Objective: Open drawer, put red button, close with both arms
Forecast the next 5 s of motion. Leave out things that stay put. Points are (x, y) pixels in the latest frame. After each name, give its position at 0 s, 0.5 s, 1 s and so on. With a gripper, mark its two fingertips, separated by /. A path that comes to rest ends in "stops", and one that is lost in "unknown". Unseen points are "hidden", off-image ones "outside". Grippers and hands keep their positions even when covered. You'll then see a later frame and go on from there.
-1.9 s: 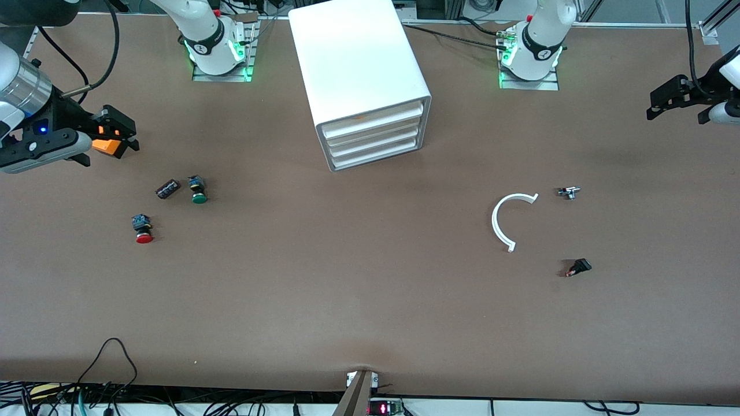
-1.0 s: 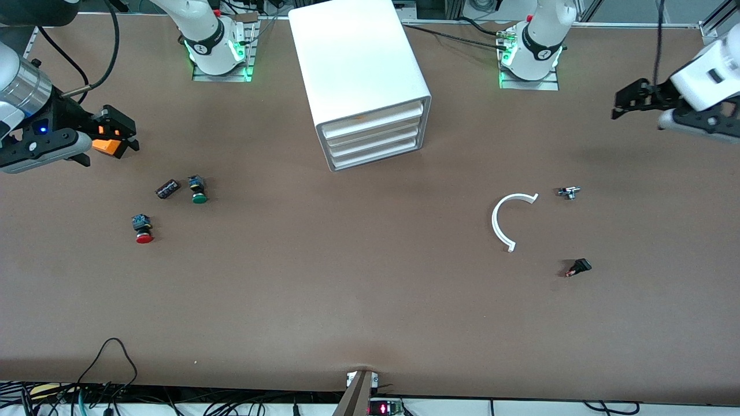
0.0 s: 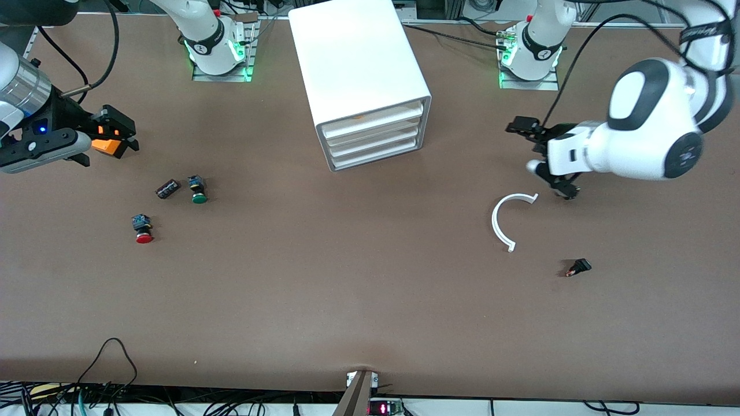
red push button: (142, 229) (142, 229) (142, 229) (142, 229) (142, 229) (142, 229) (142, 229) (142, 229) (142, 232) (166, 231) (194, 230)
white cabinet drawer: (362, 84) (362, 84) (362, 84) (362, 84) (362, 84) (362, 84) (362, 84) (364, 91) (369, 110) (373, 124) (377, 138)
robot's left gripper: (508, 128)/(533, 146) (461, 131)/(480, 149) (416, 134)/(428, 150) (392, 129)/(402, 146) (378, 127)/(384, 141) (366, 121)/(372, 132) (364, 124)/(366, 128) (367, 131)/(368, 133) (370, 142)/(371, 143) (373, 156)/(374, 157) (381, 180)/(382, 182)
robot's right gripper: (90, 162)/(135, 148) (89, 163)/(134, 149) (90, 187)/(134, 174) (106, 206)/(145, 196) (105, 213)/(141, 201) (104, 223)/(135, 209) (122, 224)/(151, 210) (130, 221)/(145, 213) (133, 221)/(144, 216) (126, 224)/(138, 217) (160, 221)/(174, 215)

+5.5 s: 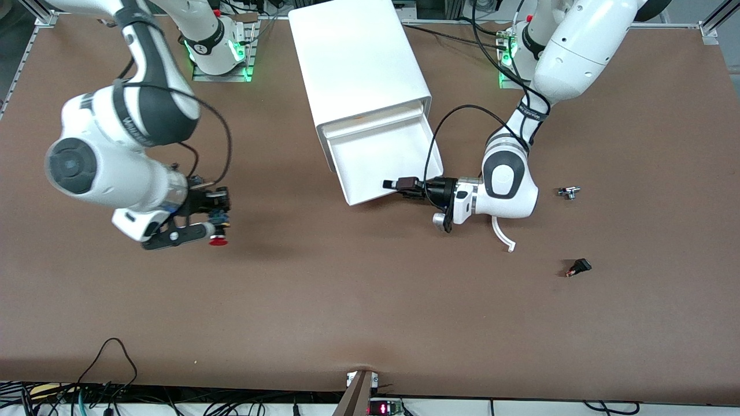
red push button: (219, 229) (266, 211) (312, 195) (349, 185) (369, 173) (372, 173) (373, 172) (371, 167) (367, 155) hidden hidden
white cabinet drawer: (380, 150) (381, 152) (380, 151) (380, 151) (380, 151) (380, 151) (380, 151) (378, 146) (374, 132) (367, 103) (363, 86)
robot's left gripper: (383, 185)/(384, 187) (404, 191)/(412, 195) (451, 187)/(468, 194) (502, 168)/(530, 182) (519, 170)/(549, 181) (473, 194)/(505, 186) (428, 211)/(456, 196) (401, 199)/(430, 186) (385, 184)/(414, 173) (368, 162)/(397, 153) (361, 153)/(390, 144)
robot's right gripper: (211, 210)/(226, 207) (266, 189)/(280, 187) (308, 174)/(323, 174) (349, 168)/(363, 169) (369, 156)/(383, 158) (361, 154)/(388, 160) (306, 178)/(343, 184) (249, 189)/(290, 190) (170, 179)/(215, 171) (108, 165)/(152, 152) (68, 141)/(113, 127)

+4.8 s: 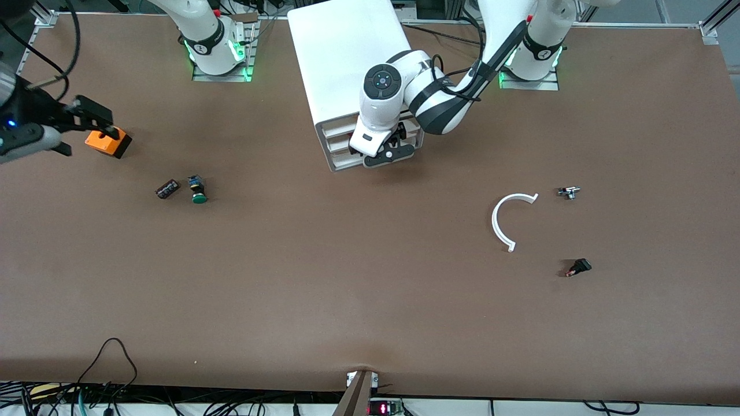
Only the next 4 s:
robot's left gripper: (361, 153)/(391, 144) (361, 152)/(390, 143) (357, 148)/(386, 140) (369, 156)/(398, 147) (409, 191)/(440, 181) (473, 209)/(507, 205) (547, 197)/(586, 196) (621, 168)/(664, 167) (648, 114)/(696, 113)

